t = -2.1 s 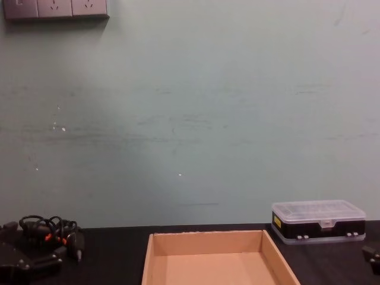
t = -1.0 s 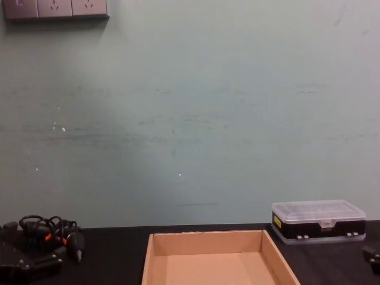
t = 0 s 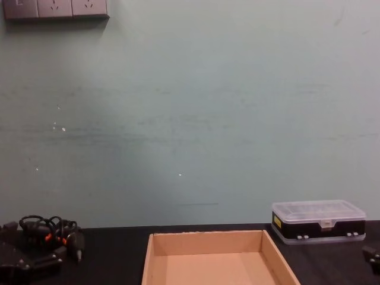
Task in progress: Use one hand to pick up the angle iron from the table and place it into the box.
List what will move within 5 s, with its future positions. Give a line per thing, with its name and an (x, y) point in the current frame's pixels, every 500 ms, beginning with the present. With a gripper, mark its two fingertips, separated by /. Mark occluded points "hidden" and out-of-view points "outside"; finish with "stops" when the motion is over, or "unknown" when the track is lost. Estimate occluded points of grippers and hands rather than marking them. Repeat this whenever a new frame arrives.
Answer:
robot's right gripper: (368, 254)/outside (371, 251)/outside (371, 230)/outside (347, 230)/(374, 199) outside/(346, 277) outside outside outside outside outside outside

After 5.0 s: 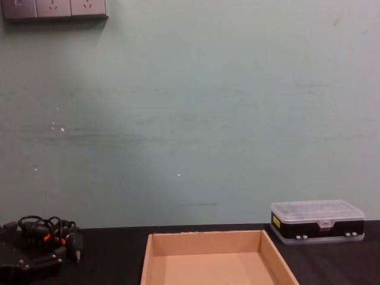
silver angle iron bracket: hidden hidden (267, 223) (255, 245) (247, 272) (249, 280) (254, 283) stops
robot's right gripper: outside (322, 230)/(324, 226) (275, 215)/(277, 212) (246, 247)/(248, 244) (243, 271)/(245, 268) (252, 279)/(255, 275) (253, 254)/(268, 236) (261, 249)/(280, 213) outside/(286, 248) outside outside

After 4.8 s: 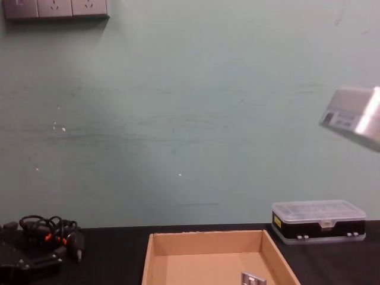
silver angle iron bracket: hidden hidden hidden hidden hidden hidden hidden hidden (206, 284) (222, 248) (202, 263)
robot's right gripper: outside outside outside outside outside outside outside outside outside (217, 244)/(218, 239) (196, 258)/(197, 254)

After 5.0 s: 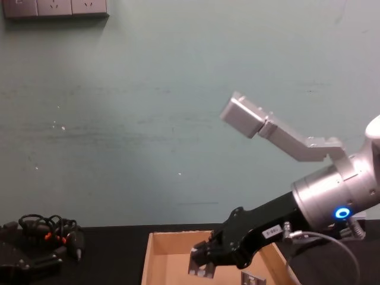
silver angle iron bracket: (202, 263) (195, 278) (173, 284) stops
robot's right gripper: (196, 258)/(197, 254) (194, 275)/(196, 268) (191, 258)/(199, 234) (211, 235)/(234, 198) (222, 284)/(242, 236) outside outside outside outside outside outside

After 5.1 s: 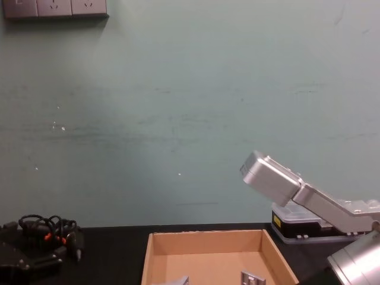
silver angle iron bracket: hidden hidden hidden hidden (234, 228) (236, 211) (239, 222) (242, 233) (239, 250) (234, 265) (233, 264)
robot's right gripper: outside outside outside outside (216, 217)/(229, 202) (217, 198)/(233, 188) (216, 214)/(232, 205) (221, 227)/(237, 219) (222, 234)/(238, 225) (215, 240)/(245, 223) (229, 215)/(266, 195)

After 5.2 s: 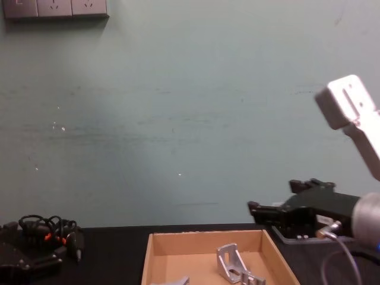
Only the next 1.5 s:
robot's right gripper: (251, 209)/(290, 187) (305, 227)/(349, 203) (311, 229)/(356, 206) (310, 229)/(354, 206)

